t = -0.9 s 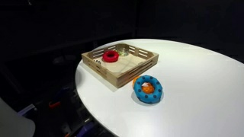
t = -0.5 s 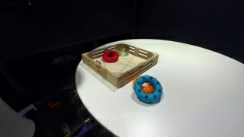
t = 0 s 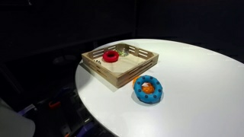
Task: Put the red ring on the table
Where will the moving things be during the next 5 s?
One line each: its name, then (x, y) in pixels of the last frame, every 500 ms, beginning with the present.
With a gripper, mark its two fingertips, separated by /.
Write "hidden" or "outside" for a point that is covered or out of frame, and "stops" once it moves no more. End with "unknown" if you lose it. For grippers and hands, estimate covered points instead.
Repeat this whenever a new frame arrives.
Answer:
red ring: (111, 56) (111, 56) (111, 56) (111, 56) (111, 56) (111, 56) (111, 56) (111, 56) (111, 56) (113, 56) (117, 52)
gripper: outside (100, 10)/(87, 10) (104, 20)/(91, 20) (105, 27)/(93, 27) (110, 41)/(99, 39) (117, 50)/(105, 47) (120, 57)/(109, 54) (124, 59)/(112, 56) (125, 59)/(114, 56) (122, 60)/(115, 58) (123, 57)/(119, 56)

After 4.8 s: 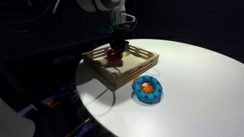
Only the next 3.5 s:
red ring: (115, 55) (120, 48) (132, 45) (144, 54) (152, 65) (148, 74) (145, 81) (136, 83)
gripper: (121, 59)/(118, 57) (127, 52)/(123, 51) (139, 48)/(135, 47) (156, 54)/(150, 54) (164, 70)/(157, 69) (158, 79)/(152, 78) (158, 78)/(145, 75) (146, 70)/(134, 66)

